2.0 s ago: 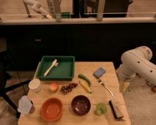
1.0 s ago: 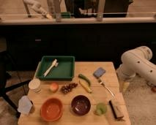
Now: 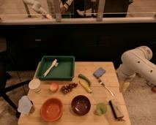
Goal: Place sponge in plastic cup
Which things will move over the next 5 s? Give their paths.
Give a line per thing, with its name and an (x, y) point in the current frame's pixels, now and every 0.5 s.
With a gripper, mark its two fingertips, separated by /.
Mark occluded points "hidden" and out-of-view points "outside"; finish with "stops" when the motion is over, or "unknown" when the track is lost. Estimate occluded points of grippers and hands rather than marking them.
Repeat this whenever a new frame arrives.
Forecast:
robot's right gripper: (121, 91)/(116, 74) (120, 90)/(110, 74) (119, 85)/(105, 73) (118, 84)/(104, 72) (113, 79)/(100, 68) (109, 78)/(98, 67) (108, 77)/(96, 67) (108, 76)/(97, 66) (107, 76)/(96, 66) (105, 76)/(94, 67) (107, 75)/(97, 66)

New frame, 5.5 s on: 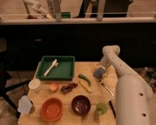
blue sponge: (99, 73) (99, 73) (99, 73) (99, 73) (98, 73) (97, 73) (96, 76) (96, 78) (96, 79) (97, 81) (96, 85)
robot's right gripper: (107, 75)/(97, 67) (104, 74)/(98, 69) (102, 72)/(101, 71) (102, 72)/(101, 72) (100, 72)/(100, 71) (99, 71)/(98, 70) (97, 73)/(96, 73) (98, 77)/(97, 76) (98, 77)/(97, 77) (97, 77)/(97, 77) (95, 82)/(94, 81)

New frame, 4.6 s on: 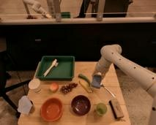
blue sponge: (97, 81) (95, 86) (96, 92) (99, 96) (101, 102) (101, 105) (102, 106) (102, 107) stops
robot's right gripper: (97, 78)/(96, 78) (95, 82)/(94, 82) (96, 88)/(95, 88) (99, 92)/(98, 91) (101, 97)/(100, 96) (102, 99)/(101, 99) (102, 101)/(101, 100) (102, 102)/(101, 102) stops

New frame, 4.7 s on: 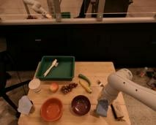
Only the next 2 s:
robot's right gripper: (103, 102)/(101, 102) (103, 103)/(101, 102) (103, 102)/(102, 102) (107, 104)/(97, 100) (111, 106)/(94, 98)

